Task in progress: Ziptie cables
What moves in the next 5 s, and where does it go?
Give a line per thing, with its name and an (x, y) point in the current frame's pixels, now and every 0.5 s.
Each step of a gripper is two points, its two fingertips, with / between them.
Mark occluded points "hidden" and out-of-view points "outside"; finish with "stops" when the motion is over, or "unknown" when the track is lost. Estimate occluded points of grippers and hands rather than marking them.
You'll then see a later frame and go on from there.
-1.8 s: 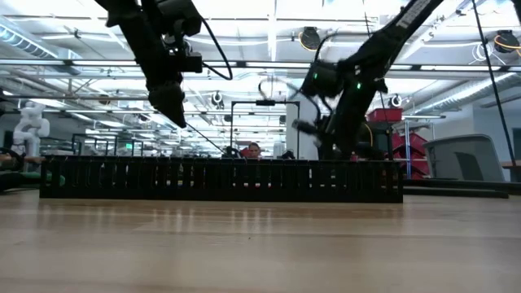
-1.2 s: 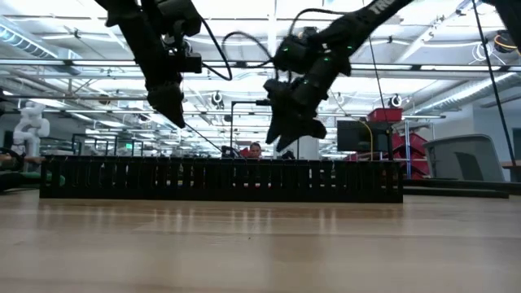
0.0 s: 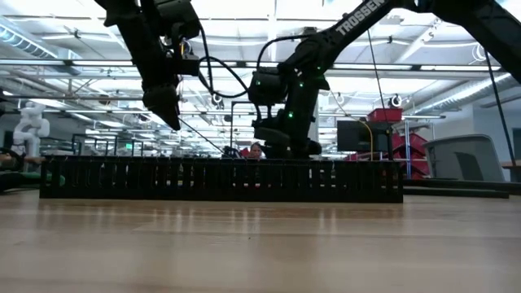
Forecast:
long black duct cover: (392, 190) (393, 190) (393, 190) (394, 190) (396, 185) (397, 180) (399, 175) (399, 170) stops
black zip tie: (200, 135) (196, 132) (191, 129) (186, 125) stops
robot's left gripper: (179, 115)/(179, 129) (173, 117)/(174, 131) (172, 117)/(174, 131) (157, 82)/(162, 95) (132, 35)/(145, 39) (131, 35)/(144, 39) (129, 37)/(141, 42) (139, 90)/(129, 70) (142, 98)/(134, 80) (142, 107)/(139, 87) (145, 141)/(125, 135)
robot's right gripper: (270, 185)/(288, 185) (279, 196)/(292, 194) (285, 198)/(293, 196) (281, 189)/(289, 188) (283, 189)/(291, 188) (284, 178)/(293, 178) (304, 157)/(308, 159) stops

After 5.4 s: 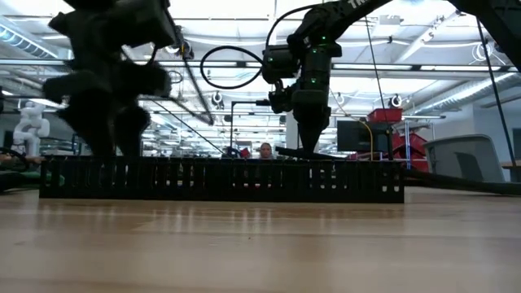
black slotted cable duct: (221, 179) (220, 179) (209, 178) (188, 177) (186, 178) (182, 176) (168, 174) (147, 164) (212, 166) (192, 170) (188, 176)
black zip tie: (186, 125) (186, 132) (187, 131) hidden hidden hidden hidden (189, 136) hidden hidden hidden
robot's left gripper: (136, 169)/(111, 168) (121, 190)/(98, 195) (104, 192)/(102, 194) (82, 197)/(81, 197) (72, 198)/(69, 199) (91, 176)/(89, 176) (74, 175)/(73, 175) (55, 158)/(55, 158) (110, 160)/(109, 160) (96, 163)/(95, 163) (95, 165)/(86, 165)
robot's right gripper: (307, 154)/(310, 157) (307, 154)/(309, 157) (307, 154)/(309, 157) (307, 154)/(309, 157) (307, 154)/(309, 157) (307, 154)/(308, 157) (307, 154)/(308, 157) (305, 154)/(306, 157) (305, 154)/(306, 156) (300, 143)/(302, 147) (298, 143)/(301, 146)

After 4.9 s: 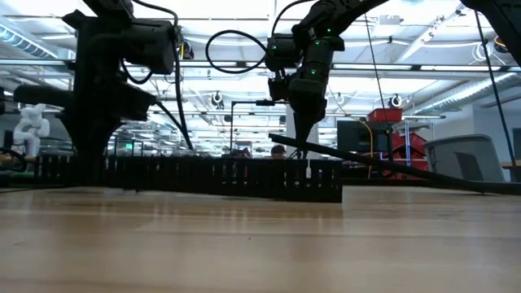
long black duct cover: (395, 167) (401, 161) (409, 149) (409, 145) (409, 143) (409, 143) (409, 144) (411, 137) (427, 172) (436, 191) (437, 192)
robot's left gripper: (92, 164)/(88, 165) (120, 146)/(102, 147) (198, 115)/(183, 113) (234, 132)/(225, 138) (235, 133)/(221, 137) (253, 121)/(222, 119) (242, 136)/(220, 125) (182, 160)/(148, 151) (207, 136)/(177, 135) (206, 147)/(184, 153) (191, 165)/(189, 168)
robot's right gripper: (299, 143)/(301, 146) (306, 134)/(308, 138) (323, 120)/(324, 124) (329, 108)/(331, 112) (326, 109)/(328, 112) (326, 109)/(328, 113) (329, 107)/(330, 112) (314, 95)/(317, 104) (344, 100)/(345, 107) (331, 118)/(331, 119) (377, 195)/(381, 194)

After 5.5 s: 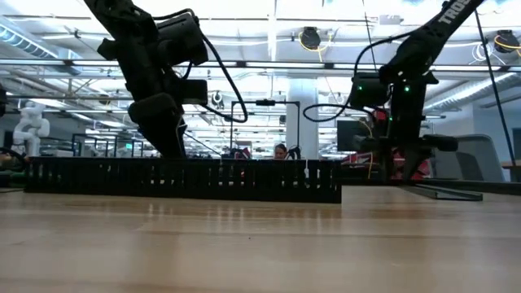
long black duct cover: (438, 192) (438, 192) (431, 191) (434, 151) (431, 115) (417, 92) (395, 88) (379, 91) (379, 91) (379, 92) (373, 97)
robot's left gripper: (185, 168)/(181, 169) (180, 169)/(176, 170) (180, 167)/(178, 167) (183, 158)/(180, 156) (197, 125)/(201, 120) (229, 78)/(222, 90) (248, 75)/(233, 88) (253, 75)/(242, 87) (255, 68)/(242, 77) (258, 87)/(251, 91) (253, 87)/(253, 87)
robot's right gripper: (387, 184)/(406, 184) (399, 185)/(420, 184) (410, 200)/(420, 200) (379, 180)/(379, 180) (348, 96)/(348, 96) (344, 59)/(344, 59) (320, 85)/(320, 85) (291, 62)/(291, 62) (292, 71)/(292, 71) (292, 67)/(292, 67) (286, 65)/(287, 68)

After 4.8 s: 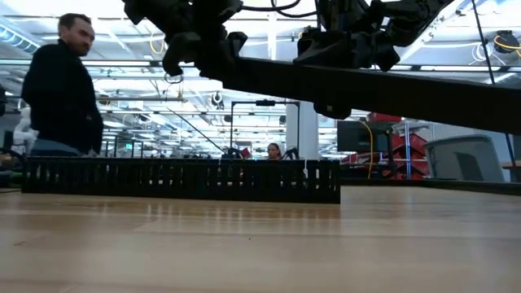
long black duct cover: (379, 93) (366, 104) (327, 133) (290, 114) (284, 104) (288, 91) (300, 75) (304, 82) (307, 86) (330, 149) (345, 187)
black zip tie: (196, 130) (196, 130) (196, 130) (196, 130) (196, 130) (196, 130) (196, 130) (196, 130) (196, 130) (195, 138) (194, 142)
robot's left gripper: (256, 85)/(256, 86) (253, 87)/(253, 87) (209, 104)/(209, 104) (218, 92)/(218, 92) (227, 73)/(227, 73) (235, 59)/(236, 59) (232, 46)/(232, 46) (230, 58)/(230, 58) (231, 67)/(233, 64) (232, 80)/(236, 66) (211, 89)/(210, 78)
robot's right gripper: (292, 65)/(292, 65) (275, 45)/(275, 73) (271, 59)/(275, 78) (318, 84)/(315, 83) (316, 102)/(315, 94) (308, 104)/(310, 94) (301, 110)/(305, 101) (302, 111)/(304, 106) (300, 110)/(303, 105) (298, 106)/(300, 104) (342, 130)/(341, 131)

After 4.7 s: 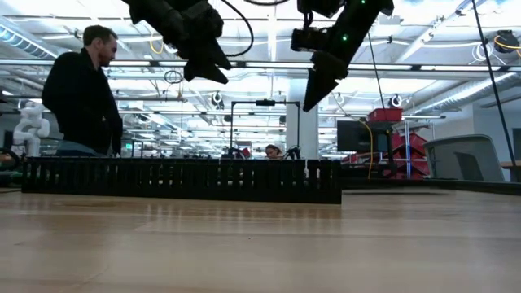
long black duct cover: (342, 181) (346, 189) (346, 189) (346, 189) (356, 189) (344, 153) (327, 108) (331, 165) (332, 189) stops
black zip tie: (194, 142) (194, 142) (194, 142) (198, 139) (227, 139) stops
robot's left gripper: (227, 81)/(231, 67) (204, 111)/(200, 108) (222, 107)/(223, 105) (226, 135)/(227, 136) (225, 148)/(228, 148) (226, 108)/(227, 110) (227, 69)/(229, 57) (227, 92)/(226, 74) (201, 149)/(197, 148) (211, 182)/(210, 182) (225, 213)/(226, 214)
robot's right gripper: (303, 110)/(305, 109) (381, 161)/(378, 162) (366, 175)/(365, 174) (373, 187)/(372, 187) (371, 201)/(371, 201) (397, 154)/(397, 154) (353, 74)/(353, 74) (349, 78)/(349, 78) (380, 134)/(380, 134) (379, 123)/(379, 123) (380, 110)/(380, 110)

